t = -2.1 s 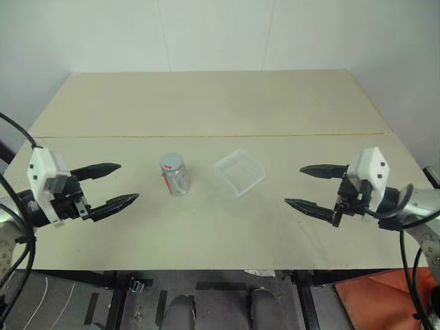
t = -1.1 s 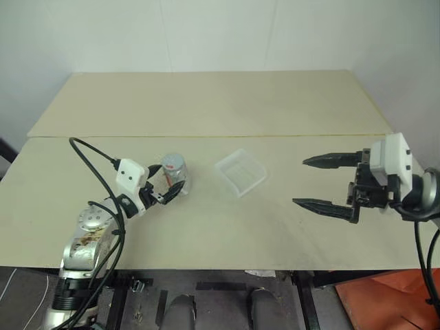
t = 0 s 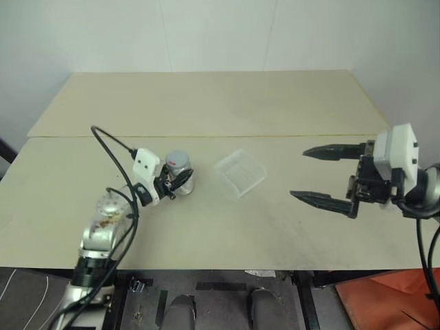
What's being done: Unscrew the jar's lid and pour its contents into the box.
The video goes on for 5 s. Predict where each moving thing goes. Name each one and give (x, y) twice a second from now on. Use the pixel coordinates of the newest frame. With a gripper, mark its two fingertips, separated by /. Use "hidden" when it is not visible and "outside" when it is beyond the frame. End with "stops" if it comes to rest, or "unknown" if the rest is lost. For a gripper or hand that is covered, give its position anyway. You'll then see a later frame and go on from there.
silver jar with red stripe: (180, 174) (207, 152) (219, 153) (217, 160) (211, 166) (211, 161) (212, 157) (210, 156) (198, 155) (209, 155) (209, 154)
grey round lid with red mark: (177, 159) (204, 133) (218, 133) (216, 140) (210, 146) (210, 142) (210, 138) (208, 138) (196, 136) (208, 136) (208, 135)
left gripper: (175, 162)/(193, 170) (212, 138)/(222, 157) (225, 136)/(233, 159) (223, 143)/(230, 168) (217, 150)/(224, 175) (218, 146)/(225, 169) (218, 142)/(225, 164) (217, 141)/(223, 162) (205, 140)/(212, 161) (216, 140)/(223, 160) (216, 139)/(223, 159)
right gripper: (302, 153)/(289, 192) (245, 110)/(229, 144) (224, 113)/(203, 141) (213, 124)/(206, 151) (200, 132)/(204, 158) (203, 126)/(198, 153) (206, 121)/(191, 147) (208, 120)/(190, 146) (251, 111)/(232, 133) (217, 114)/(199, 144) (204, 111)/(185, 139)

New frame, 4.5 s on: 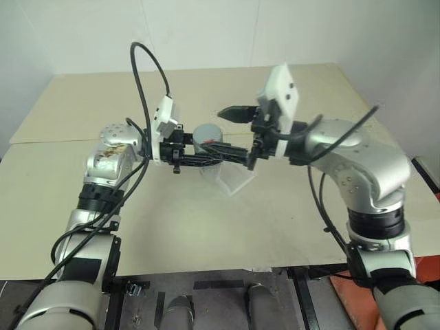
silver jar with red stripe: (209, 155) (209, 154) (200, 151) (206, 152) (212, 152) (208, 151) stops
grey round lid with red mark: (208, 136) (208, 135) (198, 132) (204, 134) (211, 133) (207, 132) stops
left gripper: (216, 140)/(223, 160) (216, 139)/(223, 159) (207, 135)/(214, 156) (213, 137)/(221, 157) (219, 136)/(226, 157) (215, 136)/(222, 157) stops
right gripper: (217, 114)/(199, 144) (204, 111)/(185, 139) (242, 106)/(222, 131) (227, 106)/(208, 135) (210, 110)/(191, 137) (211, 112)/(194, 139) (215, 112)/(197, 140) (215, 112)/(196, 140) (206, 111)/(186, 138) (209, 112)/(189, 138) (219, 114)/(199, 141)

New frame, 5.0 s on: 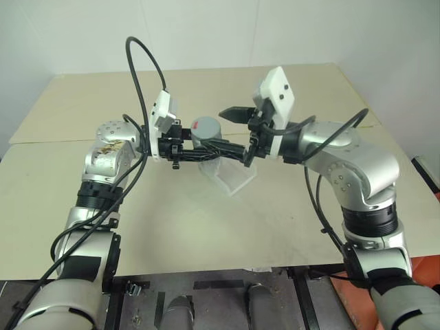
silver jar with red stripe: (208, 148) (207, 149) (207, 150) (207, 151) (206, 151) (205, 148) (198, 143) (218, 127) (241, 112) (232, 115) (202, 129)
grey round lid with red mark: (206, 129) (204, 130) (204, 131) (205, 131) (204, 131) (262, 96) (277, 156) (287, 182) (292, 184) (294, 184) (286, 182)
left gripper: (214, 134)/(221, 155) (213, 135)/(220, 156) (213, 136)/(220, 157) (214, 136)/(221, 157) (214, 136)/(221, 157) (212, 134)/(219, 154) (202, 129)/(211, 147) (222, 120)/(232, 133) (247, 112)/(257, 115) (235, 110)/(247, 109) (201, 119)/(215, 125)
right gripper: (219, 114)/(199, 141) (234, 120)/(217, 147) (223, 117)/(205, 145) (206, 113)/(187, 141) (201, 118)/(186, 139) (260, 83)/(244, 100) (279, 150)/(262, 162) (288, 163)/(269, 178) (283, 152)/(265, 172) stops

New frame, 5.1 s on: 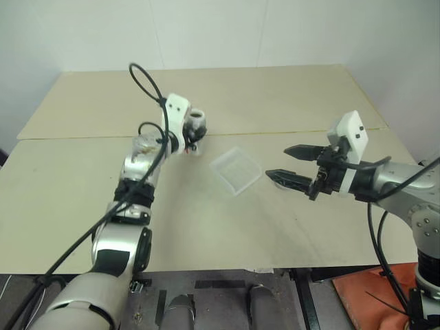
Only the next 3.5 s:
silver jar with red stripe: (195, 132) (208, 91) (244, 122) (234, 120) (200, 123) (188, 148) (188, 152) (188, 152)
grey round lid with red mark: (284, 181) (289, 183) (295, 184) (295, 184) (289, 183) (285, 181) stops
left gripper: (193, 121)/(207, 129) (208, 84)/(223, 79) (249, 122)/(260, 125) (237, 116)/(248, 120) (196, 112)/(212, 117) (180, 139)/(198, 150) (171, 156)/(191, 171) (126, 142)/(140, 171)
right gripper: (283, 151)/(265, 172) (285, 148)/(267, 171) (287, 142)/(268, 165) (288, 144)/(269, 167) (286, 146)/(267, 168) (285, 148)/(266, 171) (286, 151)/(267, 174) (299, 159)/(281, 186)

